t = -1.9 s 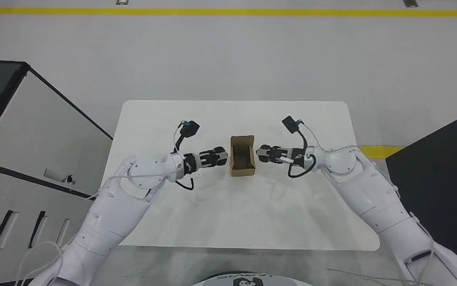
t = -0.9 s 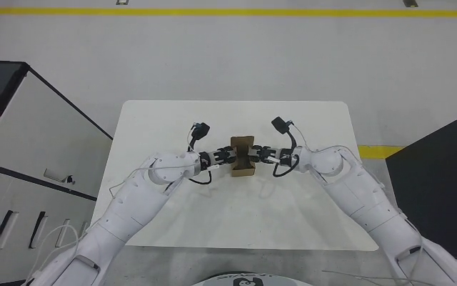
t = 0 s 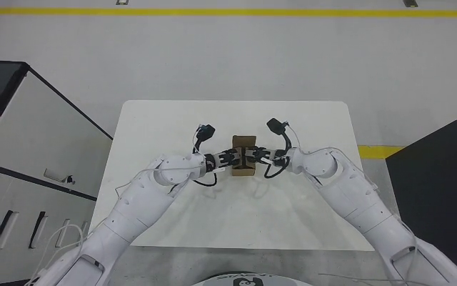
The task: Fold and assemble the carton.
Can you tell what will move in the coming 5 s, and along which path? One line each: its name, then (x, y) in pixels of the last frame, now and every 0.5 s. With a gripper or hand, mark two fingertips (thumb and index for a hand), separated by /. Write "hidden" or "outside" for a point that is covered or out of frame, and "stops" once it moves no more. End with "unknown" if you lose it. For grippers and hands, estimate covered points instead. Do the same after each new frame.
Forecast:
hand on the left: (234, 158)/(241, 155) (235, 159)/(241, 156) (235, 159)/(242, 156) (236, 159)/(243, 156) (236, 159)/(243, 155) (236, 159)/(243, 157) (236, 159)/(243, 157) (235, 160)/(242, 157) (235, 160)/(242, 157) (236, 162)/(245, 158) (237, 165)/(252, 160)
hand on the right: (253, 157)/(246, 153) (253, 158)/(246, 155) (253, 158)/(246, 155) (253, 158)/(245, 155) (252, 157)/(245, 154) (251, 157)/(243, 154) (251, 157)/(244, 153) (251, 157)/(244, 154) (252, 157)/(245, 154) (255, 158)/(247, 153) (265, 155)/(254, 144)
robot's left gripper: (240, 155)/(240, 155) (241, 156)/(241, 156) (241, 158)/(242, 158) (242, 158)/(242, 158) (244, 154)/(244, 154) (243, 156)/(243, 155) (242, 156)/(242, 156) (242, 156)/(242, 155) (242, 156)/(242, 156) (242, 155)/(242, 155) (235, 161)/(255, 158)
robot's right gripper: (246, 154)/(247, 154) (249, 155)/(249, 155) (247, 156)/(247, 156) (248, 157)/(248, 157) (246, 155)/(246, 155) (245, 155)/(246, 155) (245, 154)/(246, 154) (246, 155)/(247, 155) (246, 155)/(246, 155) (246, 154)/(246, 154) (249, 150)/(262, 158)

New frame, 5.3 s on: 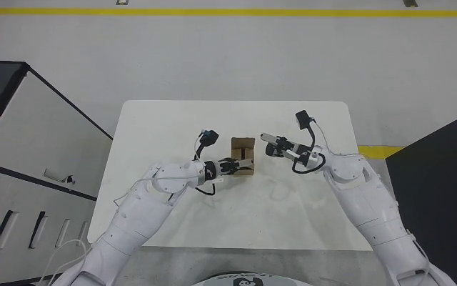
hand on the left: (235, 168)/(253, 162) (236, 169)/(254, 164) (233, 166)/(250, 159) (230, 163)/(246, 154) (230, 161)/(245, 151) (230, 161)/(246, 151) (231, 160)/(247, 150) (225, 161)/(238, 152) (224, 163)/(231, 158) (226, 164)/(230, 161) (228, 164)/(233, 160)
hand on the right: (271, 150)/(261, 136) (270, 142)/(261, 127) (266, 140)/(257, 124) (262, 138)/(254, 122) (260, 139)/(252, 122) (261, 141)/(253, 124) (261, 143)/(253, 126) (264, 143)/(259, 125) stops
robot's left gripper: (230, 166)/(253, 162) (233, 165)/(255, 163) (232, 172)/(254, 169) (225, 158)/(245, 151) (225, 167)/(244, 161) (232, 165)/(251, 159) (231, 158)/(248, 151) (223, 158)/(239, 152) (227, 157)/(227, 157) (232, 160)/(233, 160) (233, 160)/(234, 160)
robot's right gripper: (260, 136)/(269, 149) (260, 127)/(267, 140) (251, 117)/(256, 133) (250, 120)/(254, 139) (254, 116)/(257, 135) (249, 122)/(253, 141) (252, 127)/(255, 147) (262, 124)/(262, 144) stops

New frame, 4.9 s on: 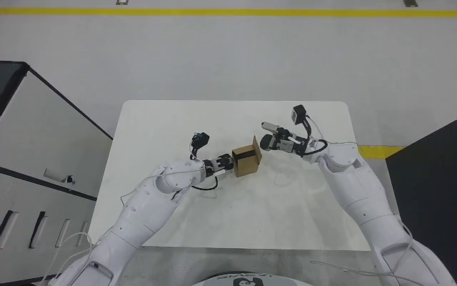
hand on the right: (265, 143)/(261, 124) (274, 141)/(257, 129) (279, 143)/(262, 133) (281, 145)/(264, 138) (273, 147)/(259, 144) (267, 147)/(254, 145) (262, 146)/(249, 144) (266, 145)/(253, 143) (270, 145)/(258, 141) (268, 144)/(256, 142) (265, 144)/(253, 144)
robot's right gripper: (262, 124)/(262, 144) (257, 130)/(275, 141) (258, 140)/(278, 145) (269, 138)/(286, 144) (261, 147)/(272, 147) (255, 146)/(265, 146) (252, 145)/(261, 144) (259, 143)/(268, 143) (262, 142)/(270, 142) (258, 144)/(266, 143) (257, 144)/(261, 144)

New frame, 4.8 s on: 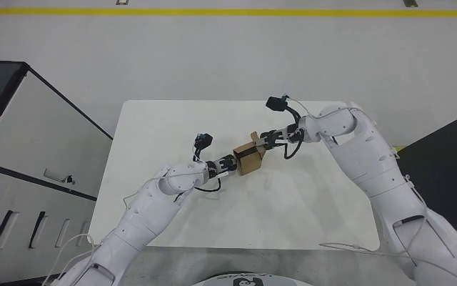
hand on the right: (265, 144)/(253, 144) (264, 144)/(253, 144) (262, 146)/(252, 146) (257, 147)/(250, 148) (253, 147)/(247, 149) (250, 147)/(244, 149) (249, 146)/(242, 150) stops
robot's right gripper: (258, 144)/(262, 144) (258, 144)/(262, 143) (258, 145)/(259, 144) (255, 146)/(256, 145) (249, 146)/(251, 144) (247, 146)/(249, 144) (245, 149)/(250, 146) (244, 147)/(250, 143) (237, 153)/(260, 135) (240, 149)/(256, 137) (244, 147)/(253, 140)

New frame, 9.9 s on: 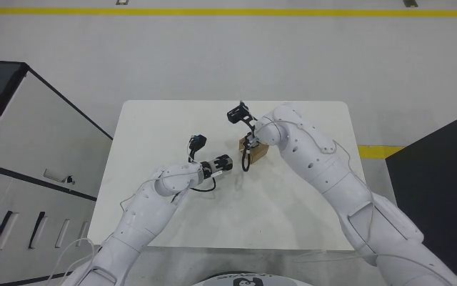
hand on the left: (227, 165)/(231, 161) (227, 164)/(231, 160) (227, 164)/(231, 160) (227, 164)/(231, 160) (228, 164)/(232, 160) (228, 163)/(233, 159) (227, 162)/(236, 156) (227, 161)/(238, 152) (227, 160)/(240, 149) (226, 158)/(239, 147) (226, 156)/(239, 145)
hand on the right: (252, 144)/(246, 147) (254, 139)/(248, 142) (255, 139)/(249, 142) (255, 142)/(248, 145) (253, 141)/(247, 143) (253, 142)/(246, 145) (253, 141)/(245, 144) (253, 140)/(245, 143) (255, 138)/(245, 140) (261, 132)/(244, 128) (263, 132)/(243, 126)
robot's left gripper: (232, 160)/(232, 160) (232, 159)/(232, 159) (232, 159)/(232, 159) (233, 159)/(233, 159) (233, 159)/(233, 159) (233, 159)/(233, 159) (233, 159)/(233, 158) (223, 160)/(242, 149) (221, 159)/(241, 148) (221, 157)/(240, 146) (220, 156)/(239, 145)
robot's right gripper: (245, 146)/(256, 139) (244, 138)/(252, 135) (250, 143)/(251, 143) (250, 143)/(250, 143) (248, 144)/(248, 144) (247, 145)/(248, 145) (247, 145)/(247, 145) (246, 145)/(247, 145) (242, 139)/(251, 139) (246, 122)/(272, 127) (242, 126)/(265, 135)

